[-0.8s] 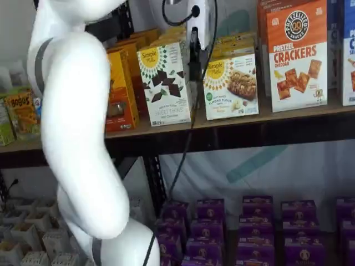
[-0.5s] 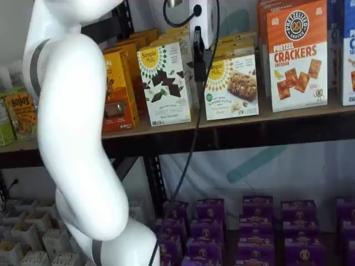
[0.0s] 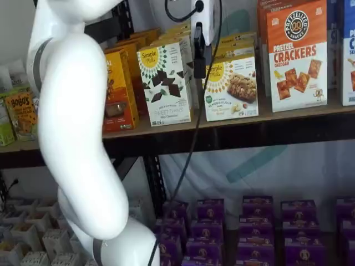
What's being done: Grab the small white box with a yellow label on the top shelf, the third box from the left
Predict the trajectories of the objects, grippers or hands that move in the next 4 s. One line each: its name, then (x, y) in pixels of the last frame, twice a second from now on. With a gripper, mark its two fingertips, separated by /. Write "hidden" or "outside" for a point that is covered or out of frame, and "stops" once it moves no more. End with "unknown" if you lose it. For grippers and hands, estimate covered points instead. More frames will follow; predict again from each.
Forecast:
small white box with yellow label: (230, 88) (230, 88) (230, 89) (230, 89) (230, 89) (230, 89) (230, 89) (228, 88) (216, 89)
gripper: (200, 76)/(206, 65) (202, 72)/(208, 54) (216, 81)/(220, 63) (221, 83)/(224, 70) (219, 82)/(223, 71) (220, 82)/(222, 73) (220, 82)/(222, 75) (219, 81)/(221, 75) (206, 82)/(208, 76)

